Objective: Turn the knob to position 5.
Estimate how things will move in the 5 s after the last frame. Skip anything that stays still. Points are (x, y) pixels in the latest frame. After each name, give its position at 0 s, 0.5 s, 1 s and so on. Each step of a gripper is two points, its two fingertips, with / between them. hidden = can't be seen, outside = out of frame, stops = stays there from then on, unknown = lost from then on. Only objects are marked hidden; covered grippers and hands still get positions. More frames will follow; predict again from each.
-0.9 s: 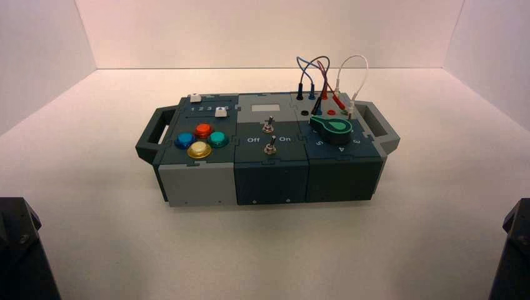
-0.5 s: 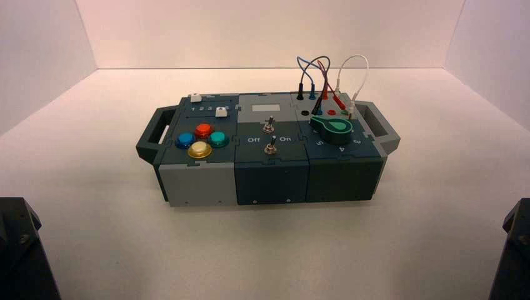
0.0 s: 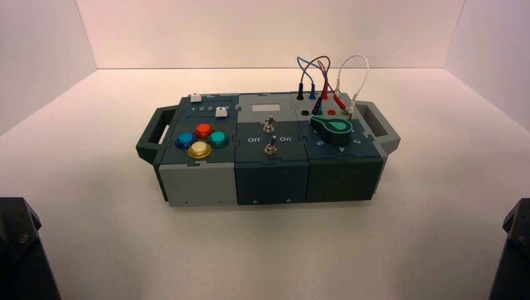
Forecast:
robot's left gripper: outside outside (106, 24)/(106, 24) (114, 28)/(114, 28) (125, 40)/(125, 40) (125, 37)/(125, 37) (127, 36)/(127, 36) (127, 38)/(127, 38) (129, 36)/(129, 36) (130, 38)/(130, 38) (132, 40)/(132, 40)
robot's right gripper: outside outside outside (408, 42)/(408, 42) (369, 81)/(370, 81) (345, 92)/(345, 92) (333, 105)/(333, 105) (323, 107)/(324, 107) (317, 113)/(318, 113) stops

